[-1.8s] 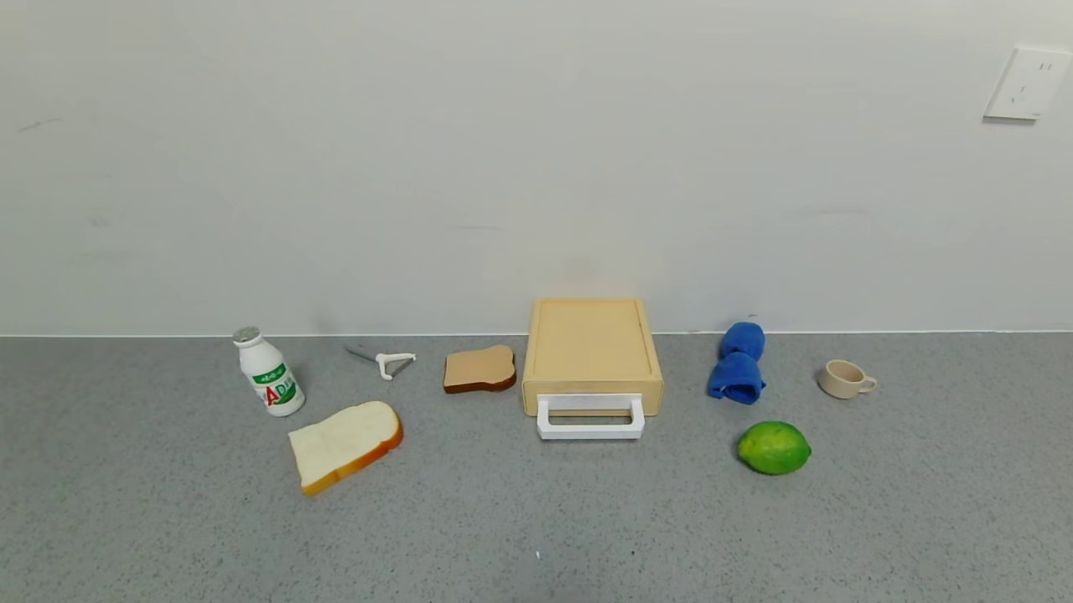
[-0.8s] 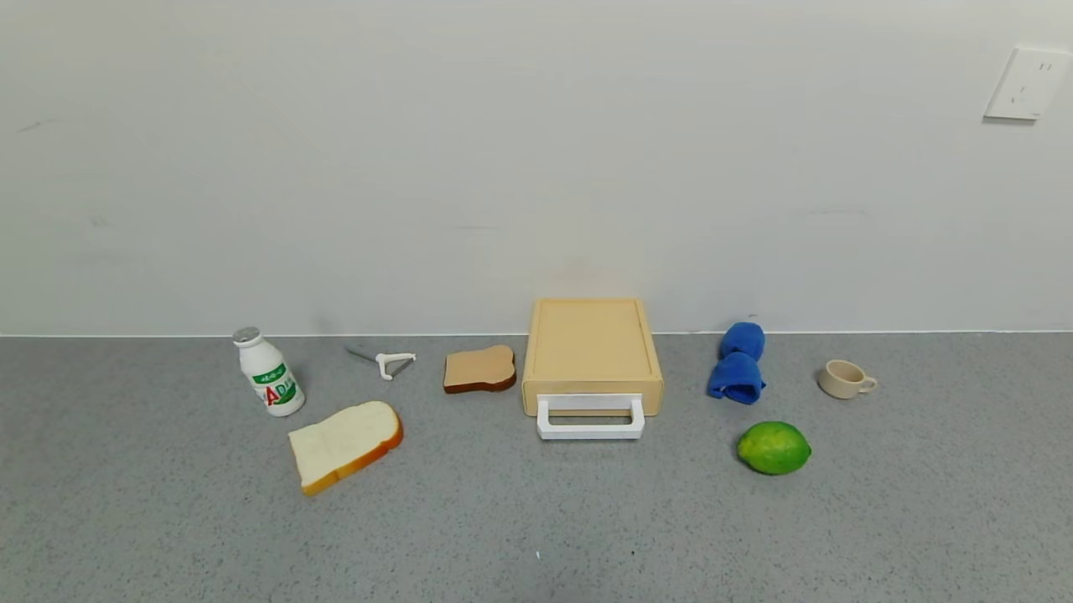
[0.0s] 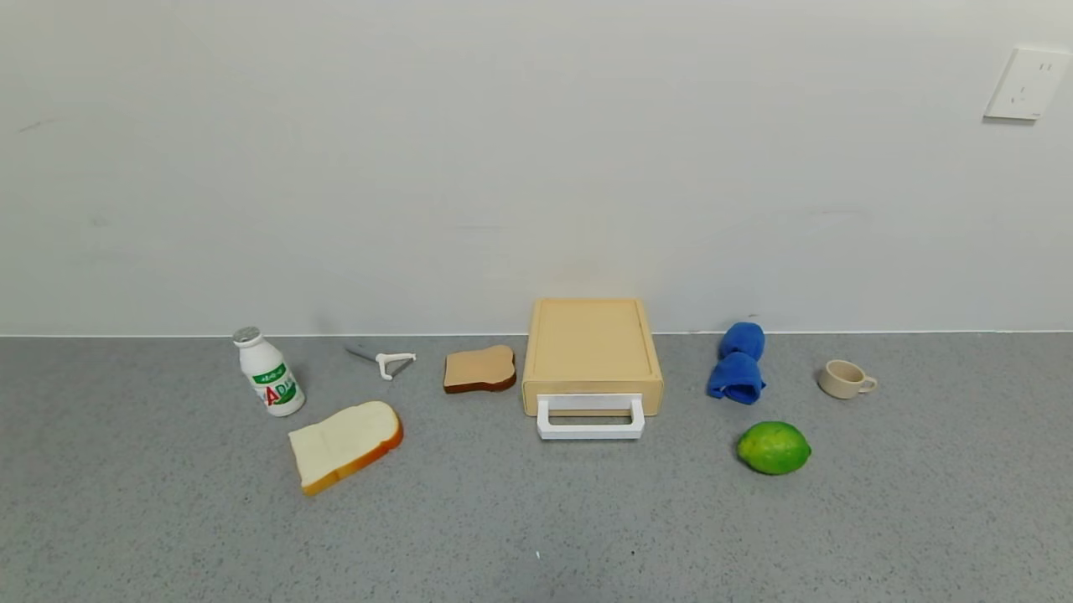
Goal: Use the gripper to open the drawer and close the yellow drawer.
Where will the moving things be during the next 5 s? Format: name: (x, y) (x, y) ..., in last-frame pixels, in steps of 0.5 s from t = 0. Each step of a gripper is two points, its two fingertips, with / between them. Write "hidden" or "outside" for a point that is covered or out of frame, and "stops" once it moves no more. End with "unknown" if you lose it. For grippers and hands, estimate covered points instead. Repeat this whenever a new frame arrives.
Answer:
robot's left gripper: outside outside/(114, 519) (143, 345)/(256, 338) (356, 358)/(450, 361) (443, 393)/(527, 396) (479, 417)/(557, 419) (497, 424)/(570, 422) (505, 416)/(574, 413) (505, 420)/(574, 418) (510, 421)/(577, 420) (509, 429)/(576, 428)

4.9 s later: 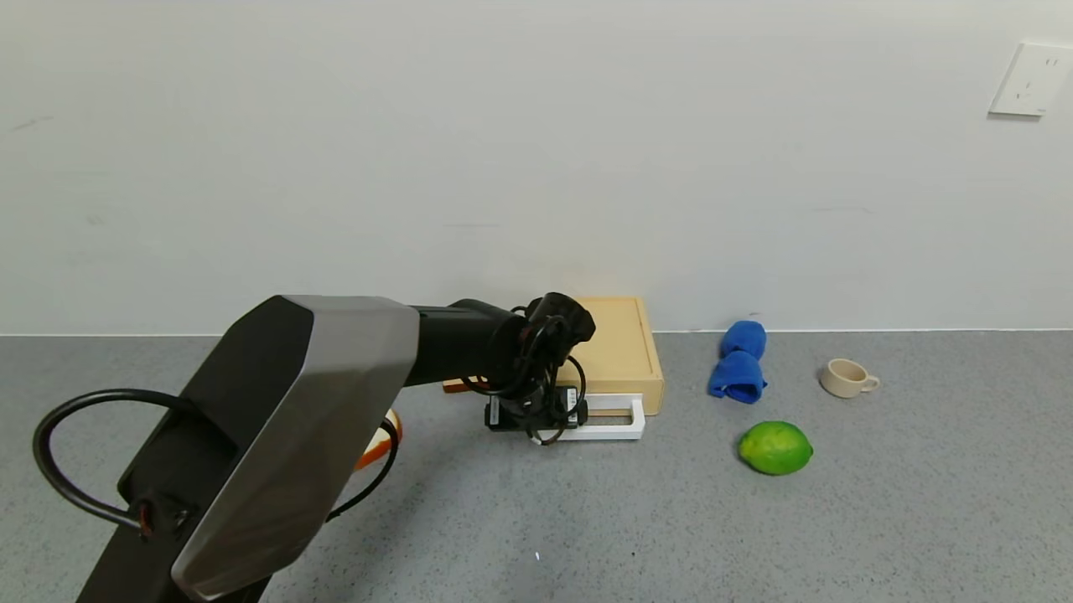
yellow drawer with white handle: (592, 368) (593, 381) (595, 392) (596, 404) (597, 415) (598, 427) (599, 437) (599, 445) (600, 450) (600, 457) (600, 459)
robot's left gripper: (509, 428)/(576, 427) (503, 443)/(572, 444) (501, 458)/(573, 459) (504, 475)/(578, 477) (503, 498)/(581, 501) (498, 514)/(579, 515) (495, 527)/(577, 528) (492, 536)/(576, 538) (490, 539)/(575, 539) (485, 549)/(573, 551) (481, 526)/(575, 527)

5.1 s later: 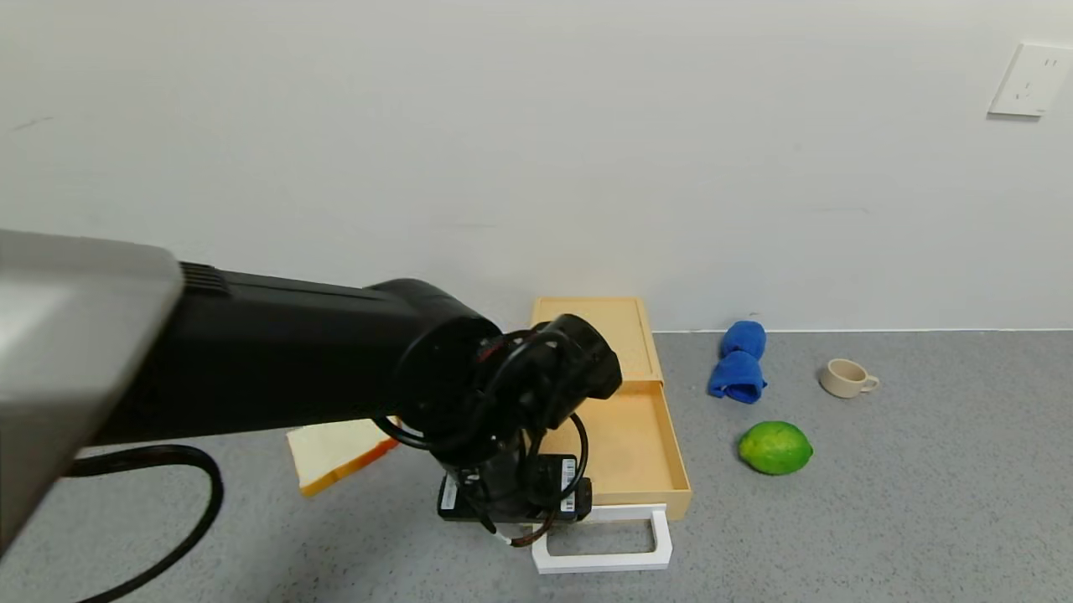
robot's left gripper: (478, 517)/(574, 521) (439, 439)/(541, 456) (367, 341)/(448, 333) (345, 340)/(425, 328) (346, 347)/(426, 331) (368, 370)/(459, 347) (412, 388)/(508, 359) (466, 444)/(563, 425) (502, 495)/(598, 482) (525, 533)/(620, 524) (526, 541)/(617, 536)

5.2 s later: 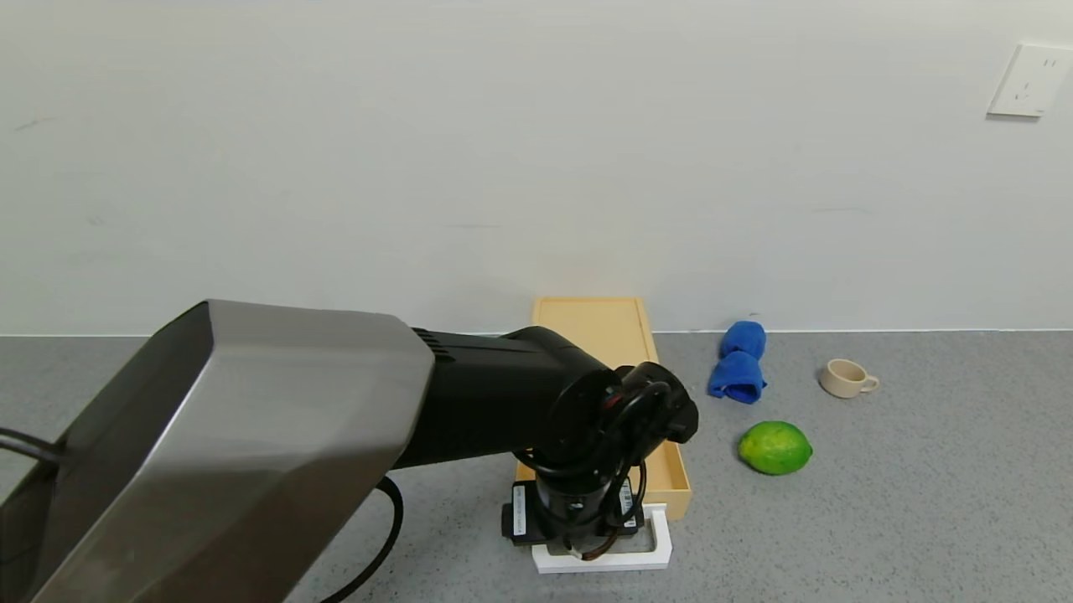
yellow drawer with white handle: (600, 459) (600, 459) (600, 452) (598, 442) (597, 432) (595, 421) (595, 412) (594, 401) (593, 390) (592, 379) (592, 375)
robot's left gripper: (526, 538)/(616, 533) (525, 522)/(611, 517) (523, 508)/(607, 502) (521, 496)/(604, 491) (520, 483)/(601, 479) (519, 465)/(599, 462) (520, 452)/(598, 450) (524, 433)/(599, 432) (522, 419)/(595, 417) (524, 400)/(594, 397) (525, 390)/(593, 387)

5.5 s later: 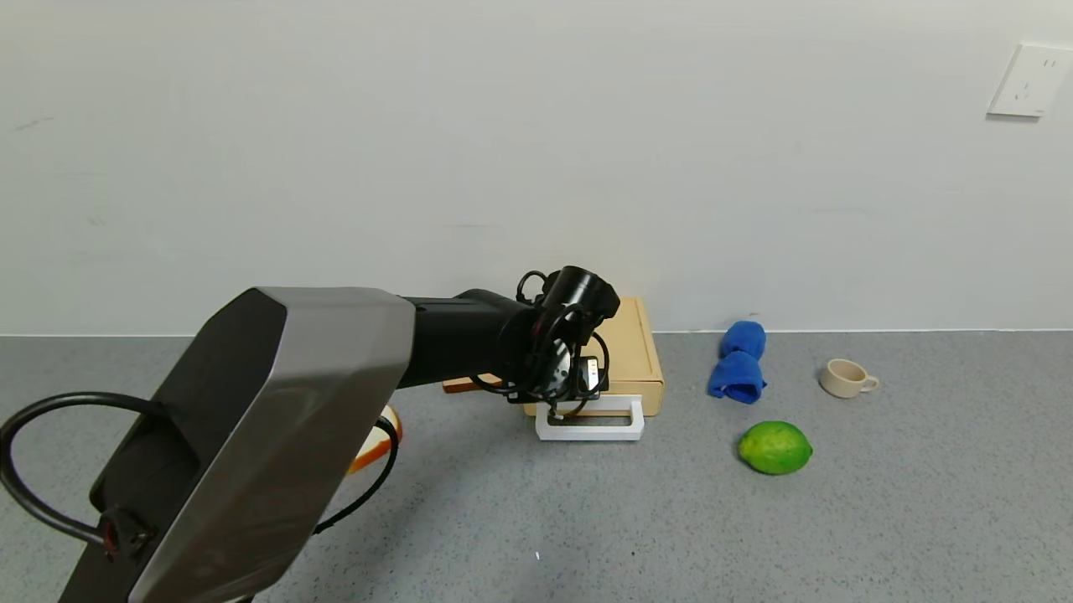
robot's left gripper: (525, 390)/(593, 387) (526, 387)/(594, 385) (522, 381)/(596, 383) (486, 312)/(576, 325) (373, 229)/(474, 228) (222, 209)/(325, 222) outside/(105, 287) outside outside outside outside

